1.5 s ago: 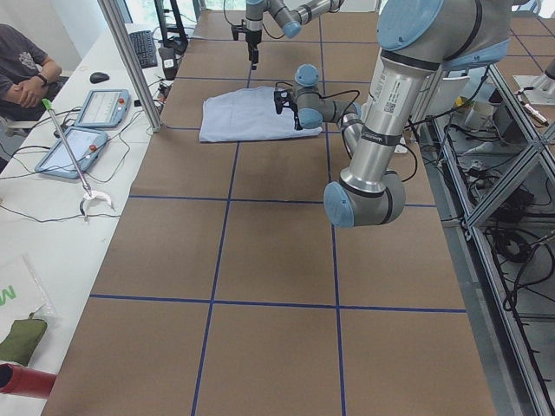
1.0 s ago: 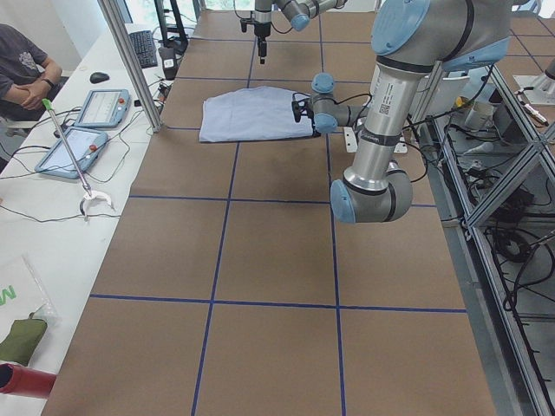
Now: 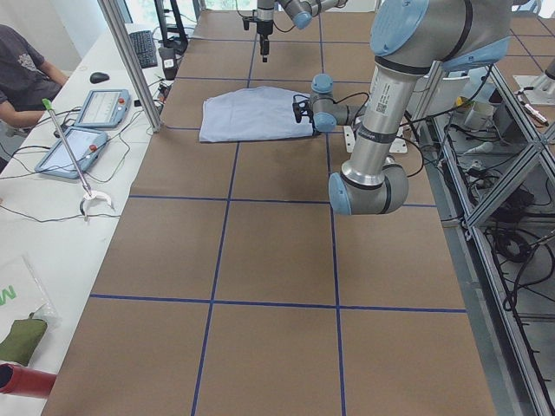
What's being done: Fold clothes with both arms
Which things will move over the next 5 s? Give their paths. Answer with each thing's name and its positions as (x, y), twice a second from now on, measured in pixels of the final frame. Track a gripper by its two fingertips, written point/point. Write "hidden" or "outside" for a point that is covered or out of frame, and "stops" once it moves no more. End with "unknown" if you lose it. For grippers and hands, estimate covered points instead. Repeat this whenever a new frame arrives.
robot's right gripper: (266, 63)/(264, 56) (266, 63)/(264, 56) (266, 63)/(264, 56) (266, 63)/(264, 56) (266, 63)/(265, 56) (275, 71)/(276, 64) (287, 89)/(293, 82) (295, 98)/(304, 90) (301, 100)/(309, 92) (306, 104)/(313, 95) (308, 106)/(315, 96)

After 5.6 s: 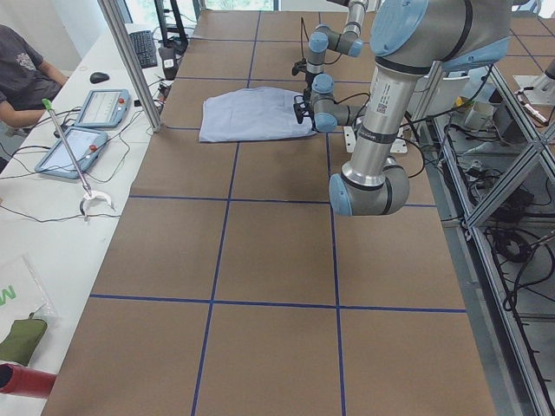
light blue cloth: (258, 115) (258, 115) (258, 115) (258, 115) (259, 115) (261, 115) (263, 115) (270, 115) (283, 116) (296, 118) (300, 119)
robot's left gripper: (315, 130)/(315, 130) (315, 129)/(315, 129) (315, 129)/(315, 129) (314, 129)/(314, 129) (315, 130)/(315, 130) (315, 127)/(315, 127) (319, 117)/(319, 117) (328, 106)/(328, 106) (341, 101)/(341, 101) (350, 94)/(350, 94) (341, 98)/(341, 98)
robot's right gripper: (307, 106)/(314, 97) (307, 107)/(314, 97) (307, 107)/(313, 98) (307, 105)/(310, 101) (307, 105)/(309, 102) (306, 103)/(307, 103) (309, 100)/(309, 100) (319, 93)/(319, 93) (337, 85)/(337, 84) (349, 79)/(349, 79) (325, 80)/(325, 80)

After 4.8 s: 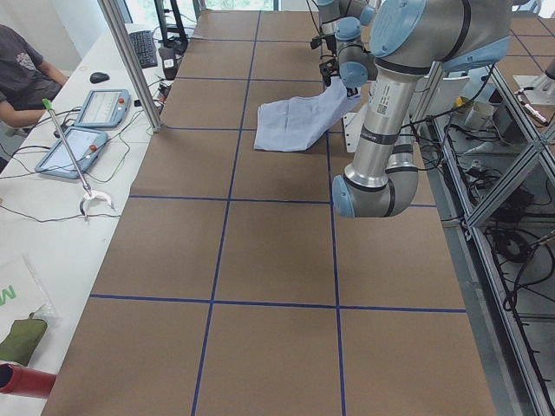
light blue cloth: (304, 119) (295, 120) (290, 122) (286, 125) (283, 127) (283, 126) (280, 125) stops
robot's left gripper: (349, 97)/(349, 97) (325, 99)/(325, 99) (298, 106)/(298, 105) (286, 117)/(286, 117) (280, 124)/(280, 124) (276, 125)/(276, 125) (263, 131)/(260, 116) (257, 135)/(254, 116) (242, 138)/(243, 119) (220, 165)/(228, 145) (209, 229)/(226, 209)
robot's right gripper: (339, 80)/(339, 79) (309, 79)/(309, 79) (290, 84)/(290, 83) (278, 91)/(278, 91) (269, 98)/(269, 98) (267, 101)/(268, 99) (260, 98)/(265, 91) (255, 91)/(260, 84) (245, 63)/(247, 55) (250, 33)/(248, 23) (262, 14)/(259, 7)

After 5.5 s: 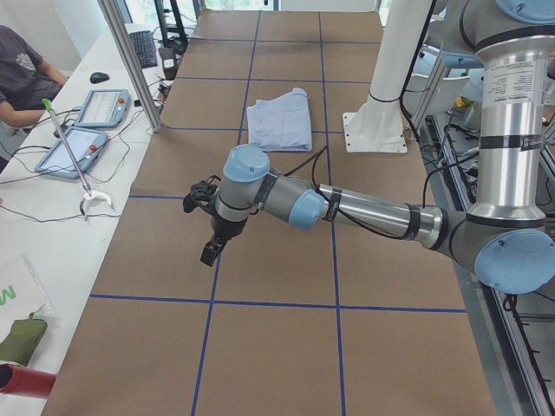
robot's left gripper: (209, 263)/(227, 240) (220, 297)/(235, 270) (231, 301)/(243, 272) (242, 300)/(251, 270) stops
robot's right gripper: (268, 6)/outside (274, 6)/outside (277, 7)/(277, 1) (279, 8)/(279, 2) (284, 9)/(284, 3) (290, 8)/(291, 2) (291, 8)/(291, 1) (285, 9)/(287, 1) stops

